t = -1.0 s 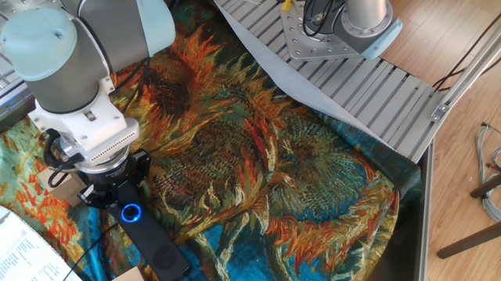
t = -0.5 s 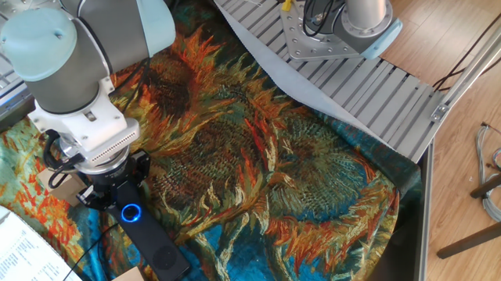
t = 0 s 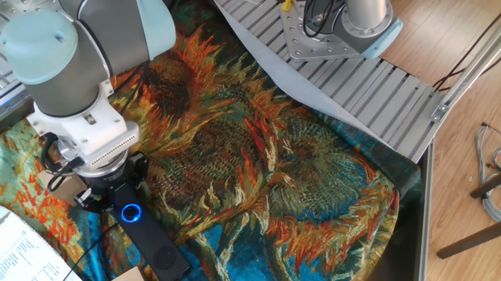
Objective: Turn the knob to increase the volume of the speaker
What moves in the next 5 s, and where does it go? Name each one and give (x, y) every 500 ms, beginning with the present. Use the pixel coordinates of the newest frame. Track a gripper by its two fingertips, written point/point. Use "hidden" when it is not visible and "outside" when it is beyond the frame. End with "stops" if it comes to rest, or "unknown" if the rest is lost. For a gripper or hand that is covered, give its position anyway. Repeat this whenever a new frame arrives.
gripper: (136, 195)/(118, 209) (137, 198)/(118, 212) (138, 200)/(119, 214) (140, 203)/(121, 217) (139, 206)/(123, 217) (137, 207)/(125, 215) (135, 207)/(124, 215) stops

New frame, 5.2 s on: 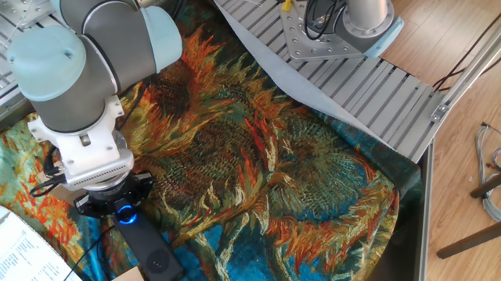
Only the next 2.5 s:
gripper: (133, 210)/(123, 215) (131, 212)/(123, 215) (136, 206)/(119, 211) (134, 203)/(131, 203) (128, 196)/(127, 196) (126, 191)/(124, 191)

